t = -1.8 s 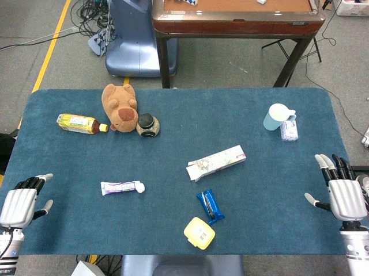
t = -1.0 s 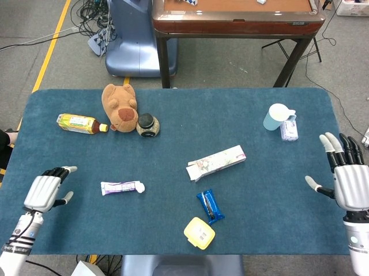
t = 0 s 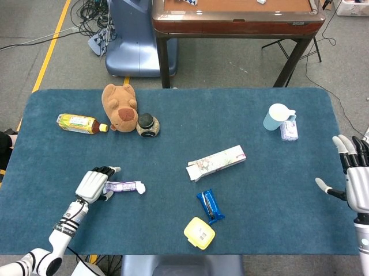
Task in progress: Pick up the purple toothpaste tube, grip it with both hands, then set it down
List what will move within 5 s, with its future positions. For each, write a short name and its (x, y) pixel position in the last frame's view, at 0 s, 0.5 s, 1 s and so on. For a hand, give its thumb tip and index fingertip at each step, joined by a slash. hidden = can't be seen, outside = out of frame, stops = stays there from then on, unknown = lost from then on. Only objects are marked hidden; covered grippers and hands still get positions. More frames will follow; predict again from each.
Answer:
purple toothpaste tube: (123, 187) (124, 186) (123, 185) (123, 185) (123, 185) (120, 181) (121, 175) (129, 174) (138, 173) stops
left robot hand: (112, 192)/(120, 169) (115, 193)/(123, 170) (115, 188)/(121, 169) (120, 190)/(126, 174) (122, 189)/(125, 178) (120, 184)/(120, 176) (121, 179)/(122, 171) (129, 177)/(130, 170) (138, 177)/(138, 170) stops
right robot hand: (316, 179)/(334, 137) (316, 181)/(334, 139) (318, 182)/(336, 141) (319, 184)/(338, 142) (320, 185)/(339, 143) (313, 184)/(328, 142) (277, 183)/(276, 149) (229, 188)/(216, 160) (192, 194)/(177, 172) (175, 195)/(160, 178) (169, 192)/(153, 175)

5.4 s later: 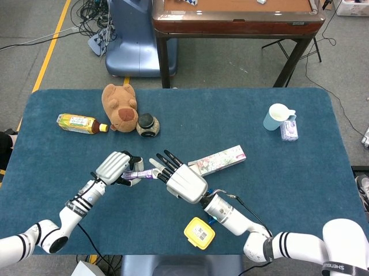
purple toothpaste tube: (141, 174) (142, 171) (140, 171) (138, 177) (146, 182) (151, 179) (152, 177) (152, 177) (151, 176) stops
left robot hand: (140, 179)/(141, 171) (138, 177)/(139, 169) (138, 176)/(138, 168) (137, 181)/(137, 172) (145, 187)/(145, 178) (149, 184)/(150, 175) (150, 182)/(151, 173) stops
right robot hand: (168, 189)/(153, 171) (173, 184)/(160, 167) (173, 185)/(161, 167) (177, 193)/(162, 162) (165, 198)/(155, 156) (152, 195)/(142, 151) (146, 197)/(136, 155) (145, 194)/(134, 152) (144, 195)/(132, 151) (142, 198)/(129, 153) (142, 201)/(128, 156)

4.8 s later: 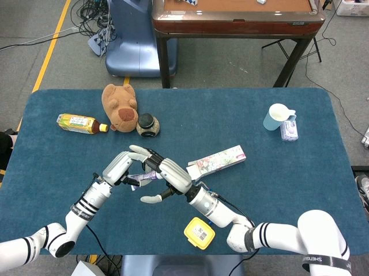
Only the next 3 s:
purple toothpaste tube: (149, 176) (148, 177) (140, 182) (130, 187) stops
left robot hand: (151, 180)/(150, 172) (150, 181)/(149, 172) (142, 185)/(142, 178) (130, 189)/(134, 180) (121, 186)/(130, 170) (92, 182)/(100, 164) (56, 191)/(61, 174)
right robot hand: (141, 199)/(128, 154) (143, 204)/(129, 158) (156, 200)/(142, 152) (172, 193)/(160, 147) (191, 185)/(183, 140) (232, 177)/(229, 136) (287, 177)/(290, 139)

